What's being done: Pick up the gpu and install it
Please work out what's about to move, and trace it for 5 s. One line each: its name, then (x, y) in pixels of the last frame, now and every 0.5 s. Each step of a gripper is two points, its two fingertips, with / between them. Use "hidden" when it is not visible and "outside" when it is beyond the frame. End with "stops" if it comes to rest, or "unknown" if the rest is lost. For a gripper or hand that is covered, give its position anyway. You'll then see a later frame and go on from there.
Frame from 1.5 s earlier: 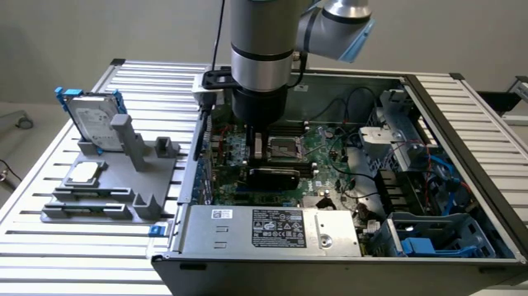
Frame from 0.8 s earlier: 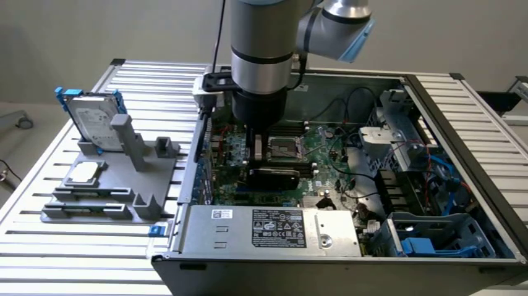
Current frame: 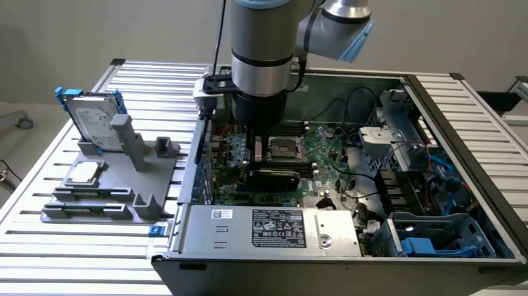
gripper: (255, 167)/(255, 167) (255, 165)/(255, 166) (254, 161)/(254, 162) (249, 161)/(249, 161) (242, 160)/(242, 161) (234, 160)/(234, 160) (228, 159)/(228, 159) (224, 157)/(224, 157) (223, 158)/(223, 158) stops

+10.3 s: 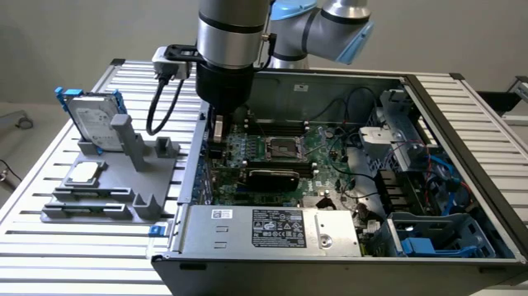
gripper: (215, 156)/(215, 156) (215, 156)/(215, 156) (215, 156)/(215, 157) (215, 157)/(215, 157) (215, 157)/(214, 157) (215, 155)/(215, 155) (220, 155)/(220, 155) (229, 155)/(229, 155) (240, 155)/(240, 155) (252, 155)/(252, 156) (253, 155)/(253, 156)

